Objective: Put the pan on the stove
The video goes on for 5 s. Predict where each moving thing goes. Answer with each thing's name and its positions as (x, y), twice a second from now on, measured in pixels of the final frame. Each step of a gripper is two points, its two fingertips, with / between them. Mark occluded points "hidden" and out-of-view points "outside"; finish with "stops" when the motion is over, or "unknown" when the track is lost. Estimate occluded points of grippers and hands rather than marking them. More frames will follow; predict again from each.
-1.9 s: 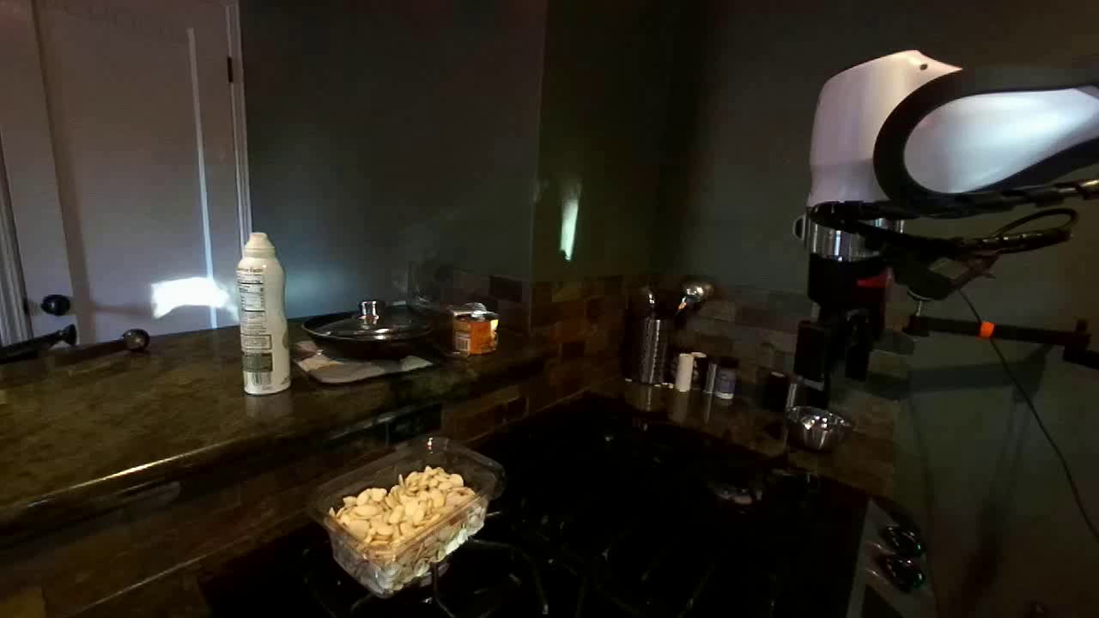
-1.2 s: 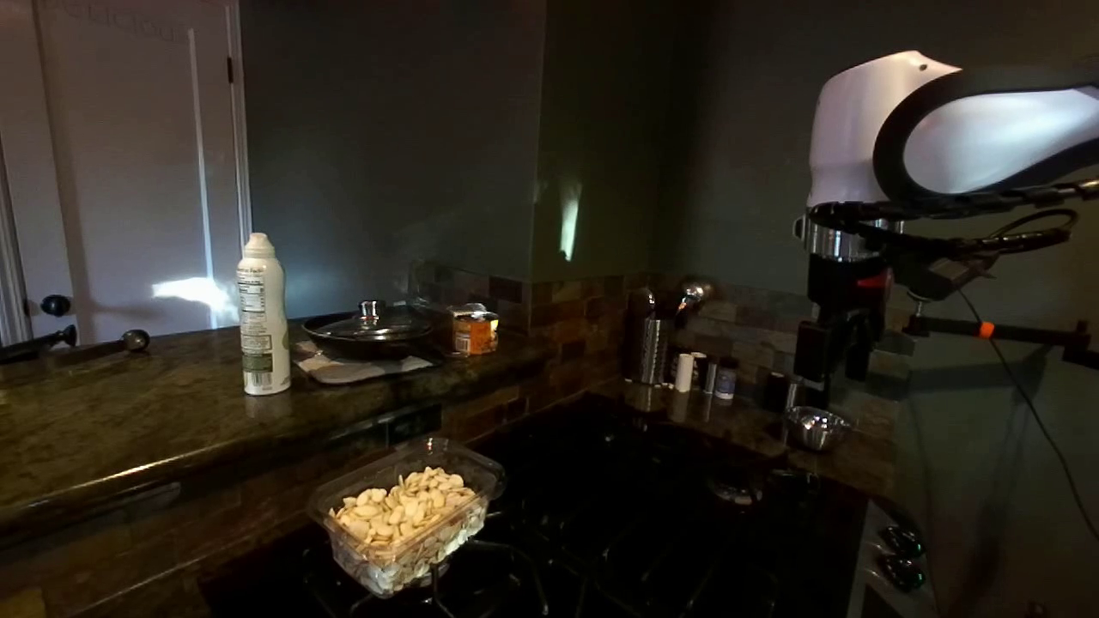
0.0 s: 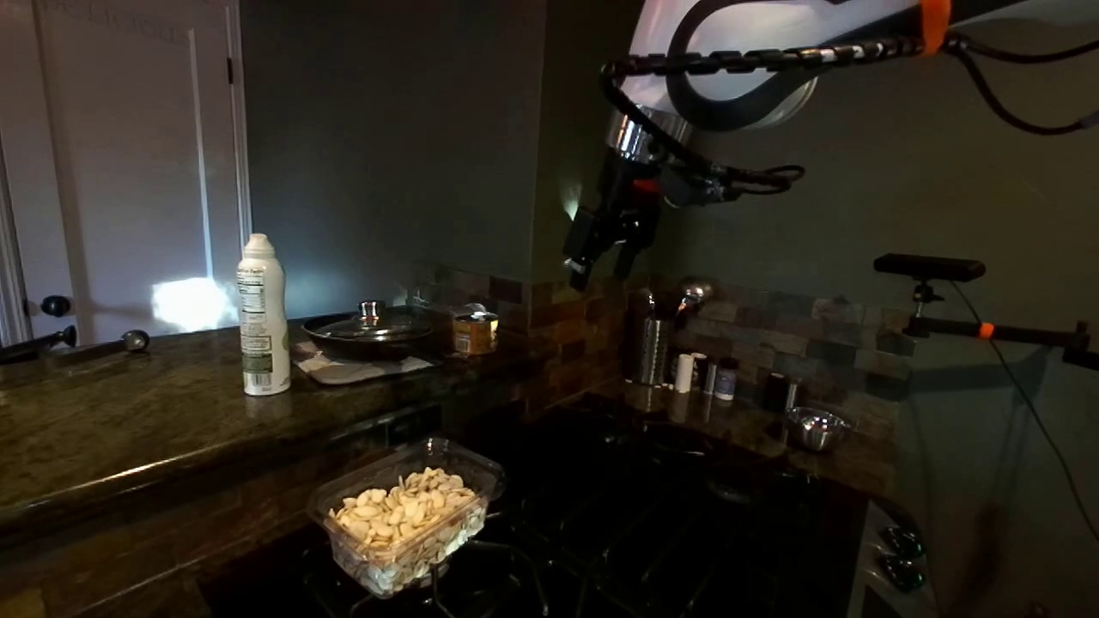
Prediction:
gripper: (620, 276)/(580, 288) (600, 268)/(555, 277) (488, 286)/(436, 292) (440, 321)/(389, 330) (430, 326)/(377, 335) (430, 344)/(369, 347) (435, 359)/(378, 366) (425, 361)/(384, 366) (405, 360)/(388, 363) (403, 367)/(403, 367) (414, 366)/(414, 366)

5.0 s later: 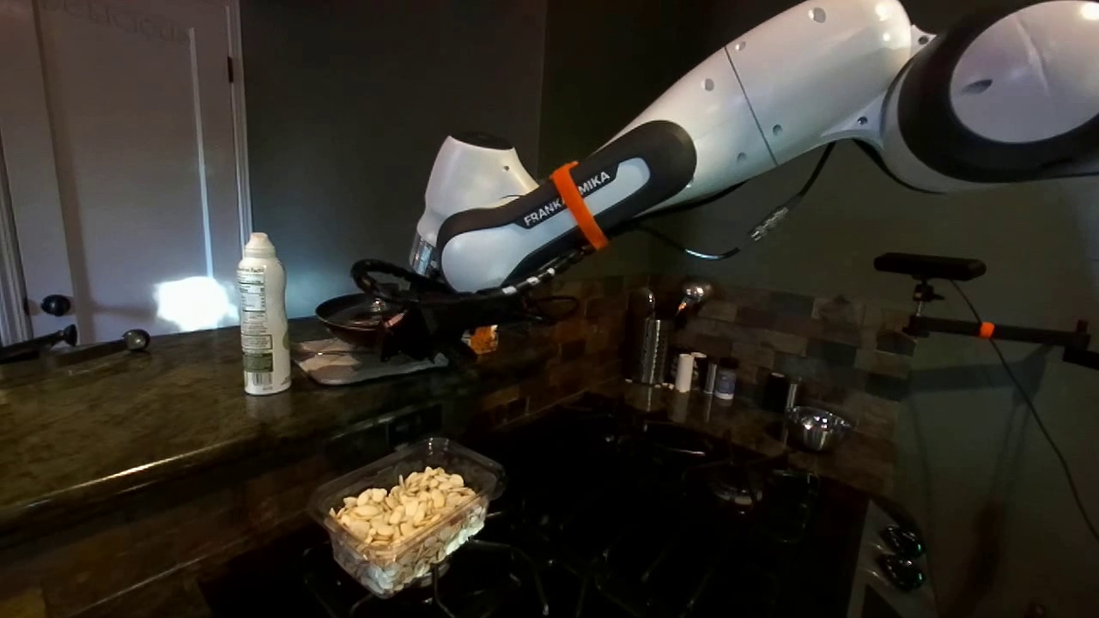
black frying pan with glass lid: (383, 318) (408, 312) (452, 352) (474, 366) (476, 371) (489, 356) (568, 419) (578, 437) (578, 445) (570, 455) (563, 453)
gripper: (414, 366)/(414, 366) (456, 353)/(456, 353) (512, 396)/(512, 396) (527, 422)/(527, 422) (530, 430)/(530, 430) (537, 420)/(537, 420) (624, 476)/(624, 476) (639, 490)/(639, 490) (637, 494)/(637, 494) (631, 509)/(631, 509) (633, 501)/(630, 519)

